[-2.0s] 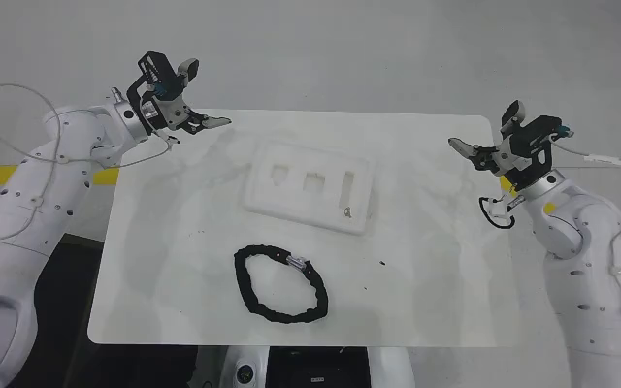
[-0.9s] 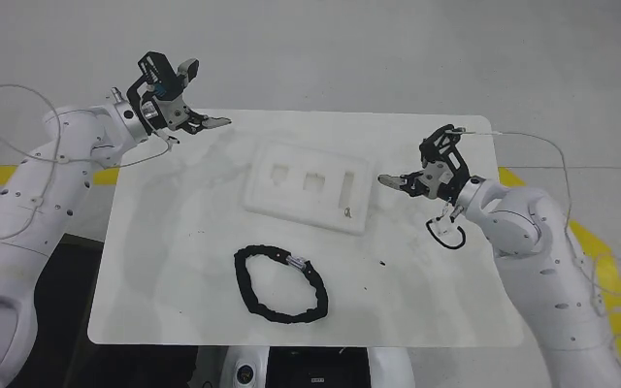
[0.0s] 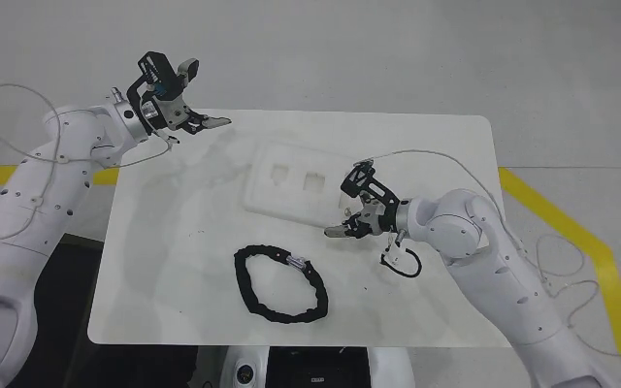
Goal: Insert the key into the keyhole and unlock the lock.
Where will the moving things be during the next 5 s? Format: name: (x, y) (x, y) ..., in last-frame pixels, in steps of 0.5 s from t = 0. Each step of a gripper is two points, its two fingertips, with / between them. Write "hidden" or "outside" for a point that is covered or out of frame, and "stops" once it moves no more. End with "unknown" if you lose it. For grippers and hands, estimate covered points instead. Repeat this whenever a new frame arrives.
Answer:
small metal key: (347, 212) (347, 212) (347, 212) (347, 212) hidden hidden hidden hidden hidden (376, 175) (373, 176)
white foam block: (310, 186) (310, 186) (310, 186) (310, 186) (311, 184) (316, 178) (328, 174) (336, 173) stops
robot's right gripper: (324, 235)/(354, 196) (326, 234)/(354, 198) (336, 218)/(345, 207) (344, 213)/(345, 212) (347, 206)/(348, 205) (357, 195)/(358, 193) (367, 183)/(368, 182) (376, 185)/(377, 184) (379, 172)/(380, 171) (377, 170)/(378, 169) (374, 174)/(375, 174)

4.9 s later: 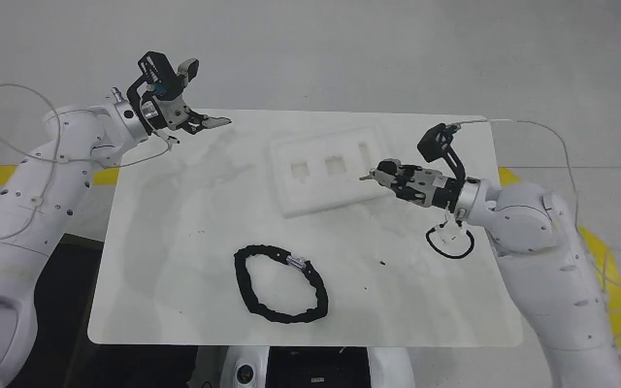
small metal key: (369, 177) (389, 176) stops
robot's left gripper: (195, 60)/(230, 123) (195, 60)/(230, 123) (238, 92)/(254, 163) (286, 166)/(273, 233) (295, 209)/(271, 272) (294, 208)/(272, 271) (299, 223)/(273, 283) (300, 233)/(273, 289) (300, 237)/(279, 287) (301, 246)/(290, 275) (297, 257)/(296, 261)
robot's right gripper: (372, 173)/(372, 172) (394, 171)/(395, 171) stops

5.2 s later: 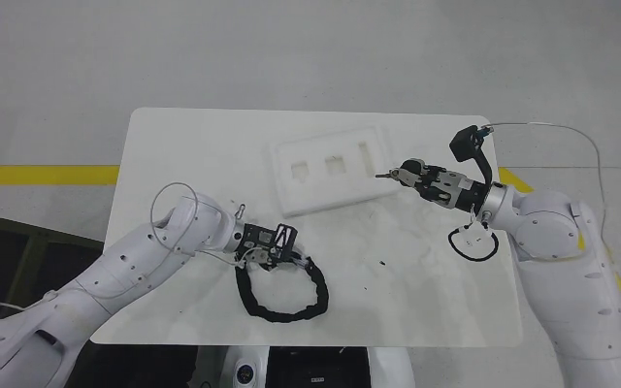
small metal key: (387, 176) (368, 189) (330, 209) (305, 213) (299, 211) (298, 209) (294, 213) (290, 212) stops
black chain lock: (281, 281) (282, 275) (278, 260) (277, 250) stops
robot's left gripper: (299, 257)/(298, 259) (299, 245)/(299, 247) (284, 225)/(284, 228) (279, 215)/(279, 217) (278, 213)/(278, 215) (280, 216)/(280, 218) (273, 214)/(274, 216) stops
robot's right gripper: (395, 171)/(395, 171) (375, 184)/(376, 183) (338, 201)/(338, 200) (307, 209)/(308, 209) (305, 204)/(306, 203) (306, 200)/(306, 199) (298, 207)/(299, 206) (294, 204)/(295, 204) stops

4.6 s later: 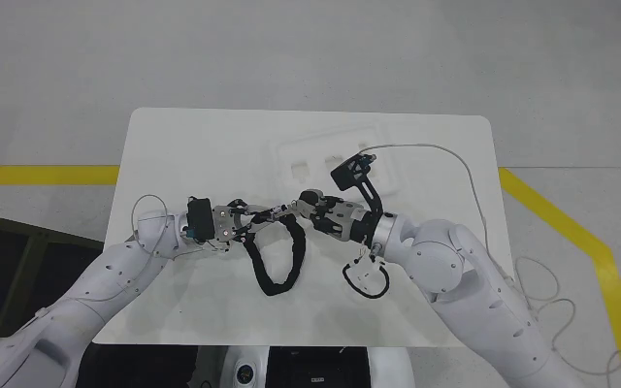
small metal key: (288, 210) (288, 210) (288, 211) (283, 212) (276, 213) (269, 214) (268, 214) (273, 213) stops
robot's right gripper: (294, 203)/(295, 202) (294, 204)/(295, 204) (295, 204)/(296, 203) (291, 205)/(291, 204) (275, 211)/(275, 210) (270, 207)/(271, 206) (261, 208)/(262, 207) (246, 221)/(279, 188) (269, 225)/(287, 206) (275, 216)/(276, 216) (272, 211)/(273, 210)

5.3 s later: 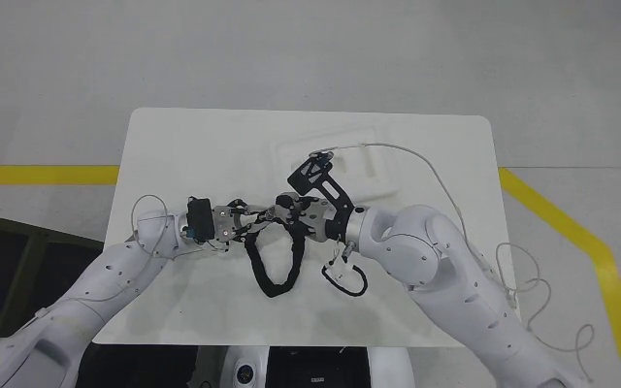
small metal key: (272, 212) (277, 211) (295, 209) (298, 213) (301, 218) (303, 221) (302, 222) (300, 221) (297, 222) (301, 223) (290, 188)
black chain lock: (275, 249) (276, 249) (281, 249) (282, 252) (283, 255) (283, 257) (283, 257) (284, 258) (286, 258) (285, 259) (284, 247)
robot's left gripper: (273, 212)/(273, 214) (277, 211)/(277, 213) (289, 211)/(289, 213) (291, 218)/(291, 220) (294, 224)/(294, 226) (294, 224)/(294, 226) (294, 224)/(294, 226) (294, 224)/(294, 226) (294, 224)/(294, 226) (294, 224)/(294, 226) (280, 189)/(280, 191)
robot's right gripper: (273, 208)/(273, 208) (280, 247)/(300, 195) (309, 259)/(316, 188) (315, 266)/(316, 191) (315, 260)/(312, 187) (305, 236)/(303, 206) (299, 226)/(298, 217) (292, 226)/(292, 217) (290, 220)/(290, 220) (290, 236)/(306, 191) (318, 239)/(347, 179)

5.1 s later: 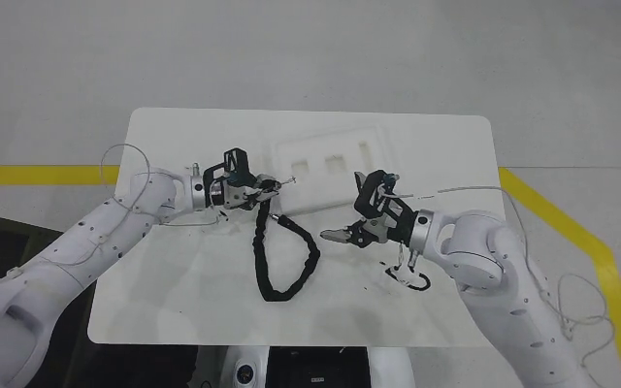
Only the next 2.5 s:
small metal key: (288, 181) (283, 179) (278, 173) (274, 168) stops
robot's left gripper: (277, 186)/(278, 188) (269, 174)/(274, 198) (251, 143)/(264, 202) (194, 104)/(225, 164) stops
robot's right gripper: (320, 239)/(349, 180) (322, 240)/(351, 182) (337, 221)/(368, 164) (388, 173)/(435, 122) (404, 156)/(457, 104) (404, 156)/(457, 104)

